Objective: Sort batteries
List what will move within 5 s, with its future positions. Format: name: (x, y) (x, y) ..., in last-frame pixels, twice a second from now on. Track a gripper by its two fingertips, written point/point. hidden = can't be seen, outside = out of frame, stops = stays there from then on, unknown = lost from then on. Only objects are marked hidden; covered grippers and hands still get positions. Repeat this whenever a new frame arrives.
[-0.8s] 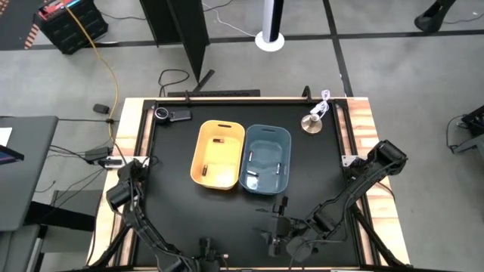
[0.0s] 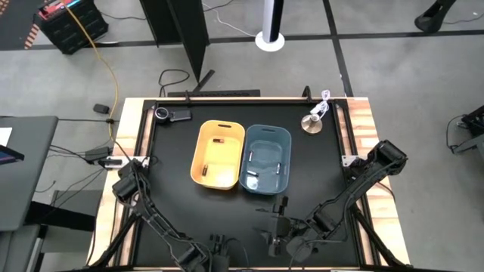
left gripper: (225, 252)/(219, 268) (228, 247)/(223, 263) (228, 249)/(223, 261) (226, 252)/(224, 258) (224, 248)/(222, 252) (220, 237)/(219, 242) (218, 220)/(216, 224) (219, 196)/(217, 201) (225, 169)/(224, 173) (223, 153)/(222, 167) (200, 155)/(200, 163)
right gripper: (256, 210)/(253, 228) (256, 210)/(253, 228) (256, 210)/(253, 228) (256, 210)/(253, 228) (255, 210)/(252, 228) (255, 208)/(252, 226) (254, 204)/(251, 222) (253, 199)/(251, 218) (254, 195)/(252, 213) (257, 181)/(252, 196) (272, 161)/(272, 169)

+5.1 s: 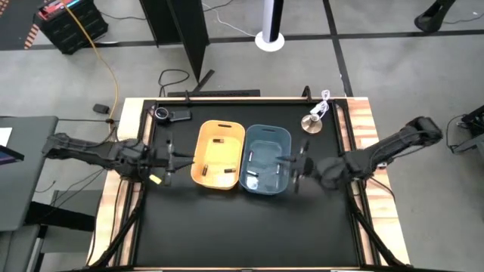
right gripper: (276, 157)/(277, 163) (288, 155)/(288, 158) (296, 154)/(296, 155) (301, 154)/(301, 156) stops

